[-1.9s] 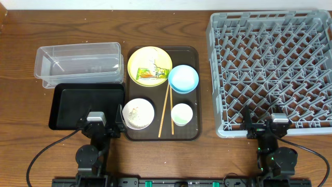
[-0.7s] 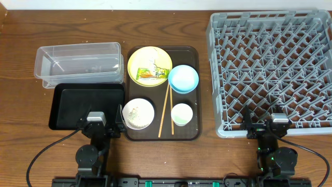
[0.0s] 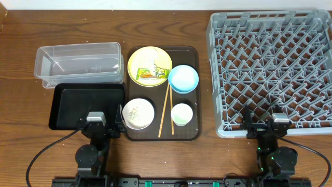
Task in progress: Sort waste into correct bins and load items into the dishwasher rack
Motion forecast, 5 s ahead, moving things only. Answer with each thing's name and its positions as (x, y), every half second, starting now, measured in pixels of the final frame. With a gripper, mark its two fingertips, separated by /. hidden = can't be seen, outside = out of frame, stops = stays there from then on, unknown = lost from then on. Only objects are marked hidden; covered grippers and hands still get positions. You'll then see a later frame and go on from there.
robot's left gripper: (92, 107)/(119, 106) (89, 106)/(117, 103) (96, 110)/(123, 107) (104, 69)/(131, 67) (129, 41)/(153, 41) (142, 55)/(163, 56) (148, 59)/(156, 59) (147, 59)/(157, 60) (145, 59)/(157, 59) (146, 60)/(156, 60) (152, 61)/(152, 61)
robot's right gripper: (246, 106)/(275, 107) (250, 106)/(280, 108) (246, 108)/(276, 111) (241, 108)/(268, 111) stops

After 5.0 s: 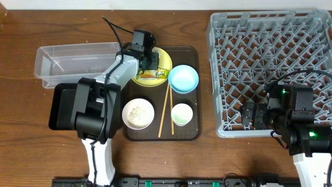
crumpled white tissue: (153, 58) (125, 44) (99, 68) (97, 72) (96, 76) (96, 76) (96, 76) (96, 76) (96, 76) (96, 76) hidden
yellow-green snack wrapper: (153, 74) (153, 74) (153, 74) (153, 74) (153, 74) (153, 74) (153, 72) (153, 71) (130, 49) (98, 52) (88, 62)
robot's left gripper: (152, 61)/(152, 61) (123, 50)/(123, 50) (92, 60)/(100, 58) (115, 59)/(133, 62) (139, 67)/(154, 78) (144, 69)/(157, 81) (143, 68)/(156, 79) (149, 73)/(153, 77) (140, 58)/(141, 59) (94, 55)/(94, 54) (90, 65)/(97, 52)

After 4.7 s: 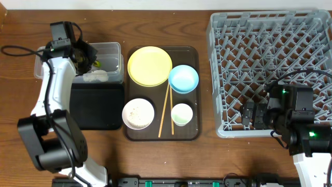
yellow-green snack wrapper: (86, 62) (90, 62) (94, 62) stops
white bowl: (138, 114) (138, 114) (138, 114) (138, 114) (140, 114) (132, 107) (124, 100) (113, 95) (103, 93) (97, 90) (94, 87)
rice: (137, 116) (137, 116) (137, 116) (138, 116) (140, 116) (132, 110) (124, 104) (111, 100) (99, 104) (95, 109) (94, 109)
robot's left gripper: (91, 59)/(93, 57) (87, 62)/(95, 48) (109, 85)/(125, 74) (139, 104)/(155, 101) (153, 111)/(158, 111) (154, 112)/(154, 112) (144, 98)/(145, 98) (120, 90)/(120, 90) (103, 85)/(103, 84) (89, 81)/(89, 80) (88, 80)/(88, 79)

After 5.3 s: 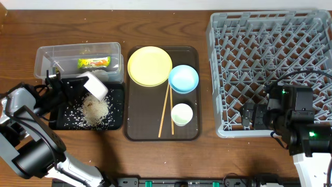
white bowl: (93, 86) (92, 86) (99, 86) (128, 95) (141, 103) (144, 106) stops
white cup: (182, 115) (182, 115) (182, 115) (182, 115) (182, 115) (182, 115) (182, 115) (182, 115) (180, 116) (170, 92) (172, 78)
robot's left gripper: (88, 79)/(88, 78) (87, 79)/(87, 78) (89, 80)/(89, 80) (136, 90)/(136, 90) (155, 108)/(156, 108) (150, 110)/(160, 113) (156, 97)/(167, 101) (169, 106)/(179, 111) (172, 116)/(175, 116) (162, 93)/(163, 93) (170, 78)/(170, 78)
robot's right gripper: (240, 110)/(268, 112) (240, 110)/(268, 112) (240, 110)/(268, 112) (240, 109)/(268, 111) (240, 109)/(268, 111) (240, 109)/(268, 112) (240, 109)/(268, 112) (240, 109)/(268, 112) (240, 110)/(268, 113) (245, 104)/(274, 107) (208, 107)/(220, 97)

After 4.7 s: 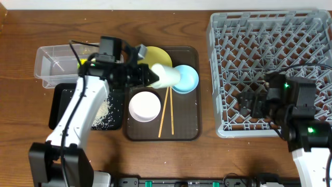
white cup: (165, 76) (177, 78) (185, 80) (186, 81) (187, 84) (196, 87) (229, 88) (273, 90) (278, 99) (276, 102) hidden
robot's left gripper: (158, 78)/(159, 78) (176, 81)/(176, 80) (182, 85)/(182, 85) (182, 85)/(182, 85) (179, 87)/(183, 83) (140, 92)/(150, 90) (123, 95)/(134, 92) stops
robot's right gripper: (235, 96)/(261, 96) (200, 107)/(208, 92) (193, 95)/(197, 75) (188, 93)/(189, 76) (188, 91)/(190, 79) (195, 94)/(203, 88) (230, 82)/(244, 81) (277, 84)/(294, 89) (275, 93)/(291, 98) (269, 99)/(286, 104) (265, 87)/(288, 95)

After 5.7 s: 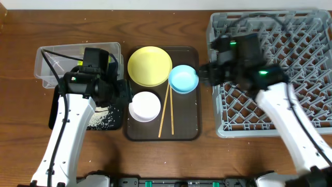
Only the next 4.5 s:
light blue bowl: (183, 79) (183, 79) (181, 82) (185, 71) (217, 42) (251, 19) (269, 13) (277, 17) (274, 24) (263, 28)
robot's right gripper: (194, 72)/(212, 66) (183, 74)/(200, 69) (193, 80)/(195, 80) (198, 72)/(198, 72) (237, 36)/(237, 36) (284, 12)/(284, 12) (283, 18)/(283, 18) (286, 18)/(286, 18) (281, 22)/(281, 22) (269, 28)/(269, 28)

